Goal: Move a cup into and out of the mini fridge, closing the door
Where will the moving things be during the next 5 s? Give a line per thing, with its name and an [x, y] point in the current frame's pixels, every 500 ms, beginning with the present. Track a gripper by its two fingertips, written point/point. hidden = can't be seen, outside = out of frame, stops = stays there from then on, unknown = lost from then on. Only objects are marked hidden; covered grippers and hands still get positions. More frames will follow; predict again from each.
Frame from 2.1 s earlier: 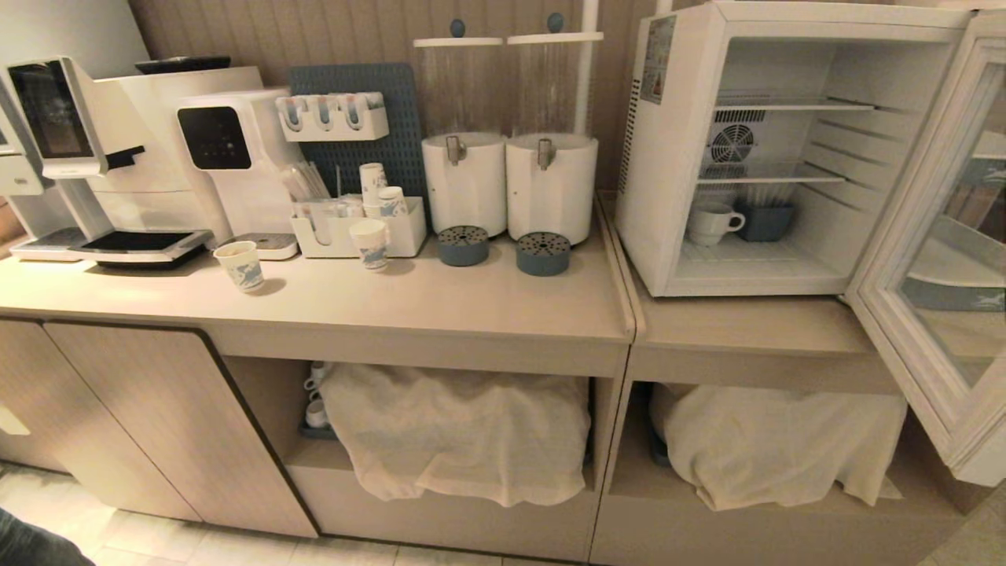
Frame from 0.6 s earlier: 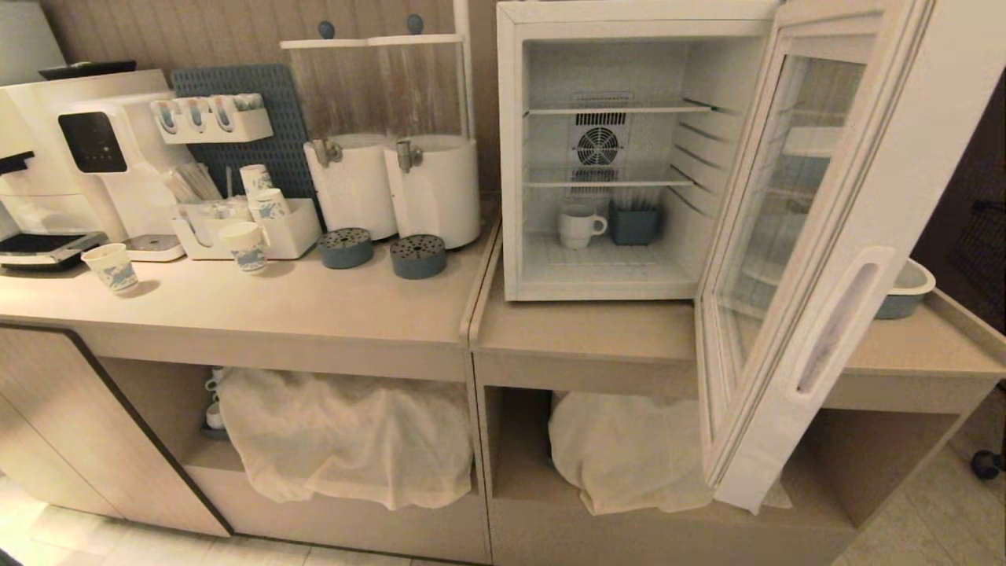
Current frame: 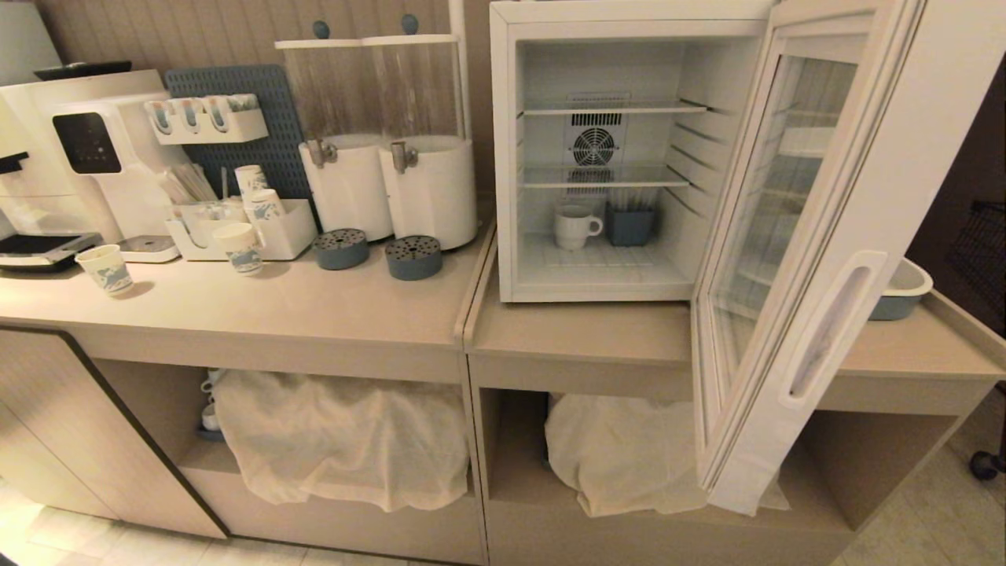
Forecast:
white mini fridge door with glass window: [824, 237] [824, 237] [824, 237] [824, 237] [790, 225] [704, 195] [665, 180] [652, 169] [645, 159] stops
robot's right gripper: outside outside [993, 285]/[995, 286] [902, 257]/[902, 257] [799, 233]/[799, 233] [729, 232]/[730, 232] [698, 228]/[699, 228] [679, 205]/[680, 206] [656, 208]/[658, 208] [640, 216]/[642, 216] [646, 231]/[648, 232]

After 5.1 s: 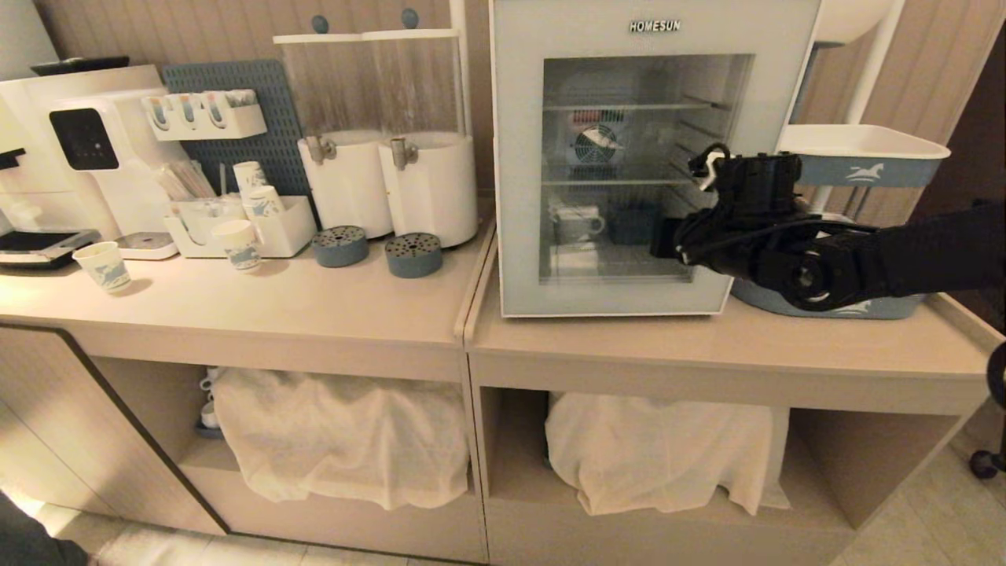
robot's right gripper: [656, 230]/[657, 230] [734, 212]/[735, 212] [948, 201]/[951, 202] outside outside outside outside outside stops

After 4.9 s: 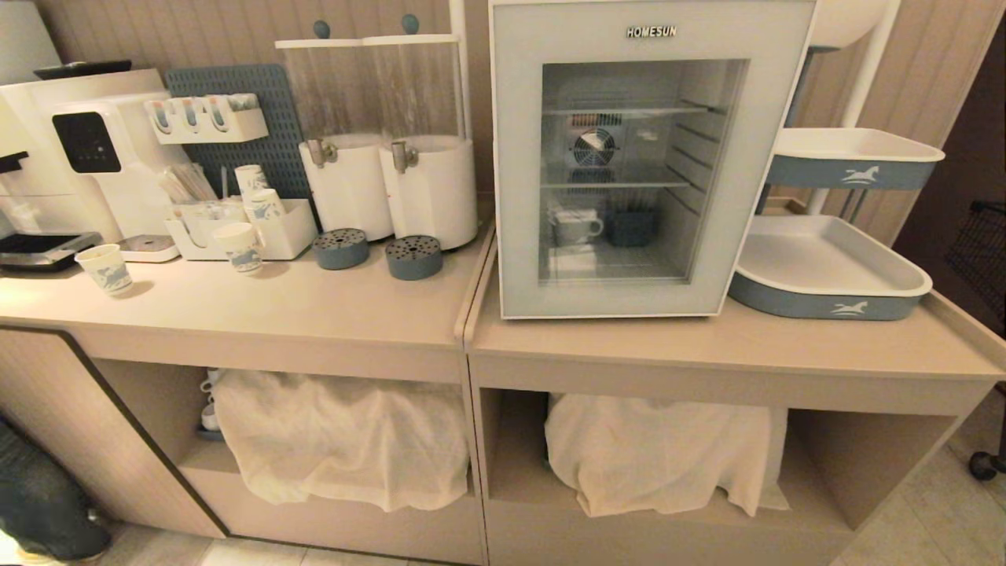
white mini fridge door with glass window: [644, 157] [656, 163] [662, 166] [666, 169] stops
robot's left gripper: outside outside outside outside outside outside outside outside outside outside [171, 188]/[172, 188]

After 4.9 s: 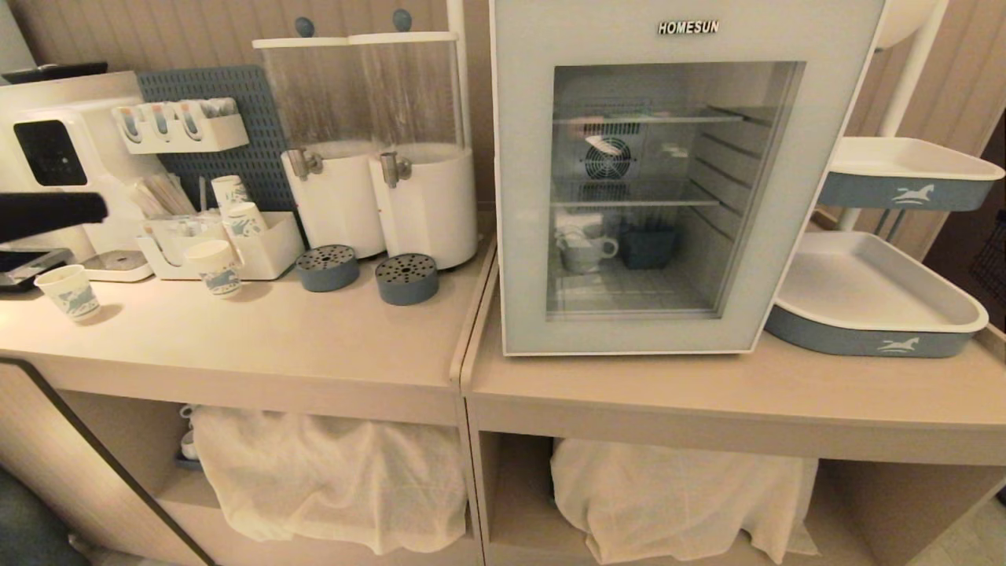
robot's left gripper: [113, 199]/[115, 199] [280, 163]/[281, 163] [341, 167]/[342, 167] [376, 187]/[364, 191] [445, 197]/[426, 209] [475, 217]/[463, 236] [496, 225]/[491, 248] [507, 224]/[506, 247] [496, 215]/[493, 236] [489, 207]/[485, 227] [489, 205]/[491, 225]

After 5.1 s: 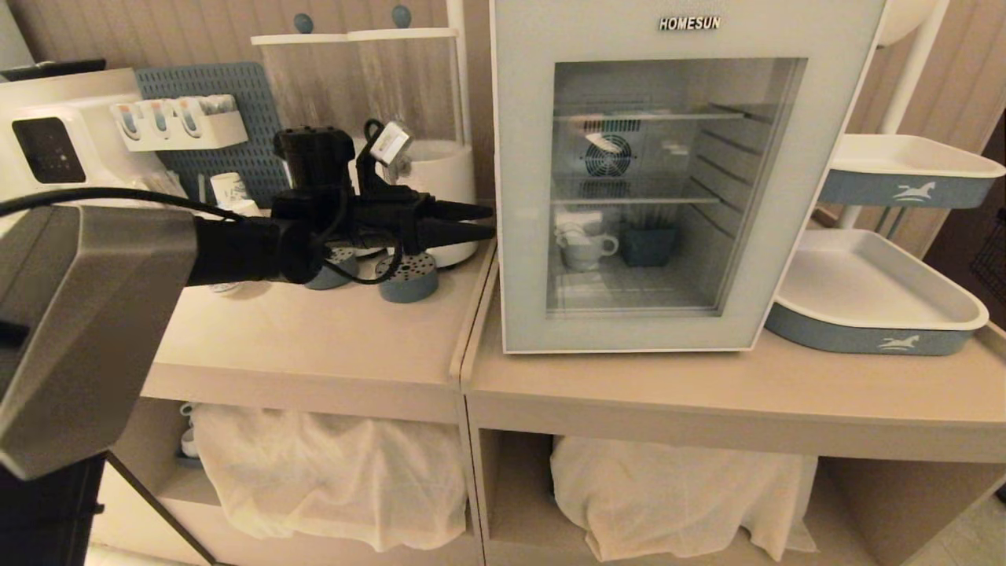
white mini fridge door with glass window: [671, 171] [671, 171] [671, 171] [685, 177] [723, 194] [787, 231] [889, 266] [896, 275] stops
robot's left gripper: [492, 206]/[495, 226] [506, 217]/[510, 237] [516, 217]/[519, 234] [536, 218]/[539, 236] [577, 226]/[581, 251] [726, 269]/[817, 329] [855, 363]/outside [777, 453]/outside outside outside [569, 420]/outside

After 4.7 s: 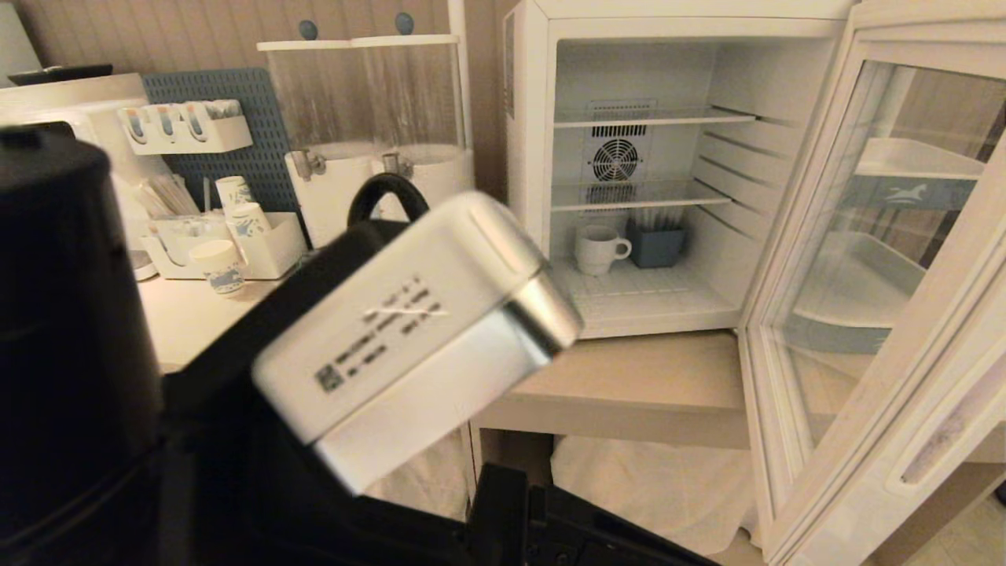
white mini fridge door with glass window: [896, 275] [896, 275] [896, 275] [896, 275] [896, 275] [896, 275] [896, 275] [896, 275] [896, 275] [896, 275] [868, 254]
robot's left gripper: outside [478, 347]/[563, 424] [337, 225]/[393, 245] [268, 208]/[271, 209] outside outside outside outside stops

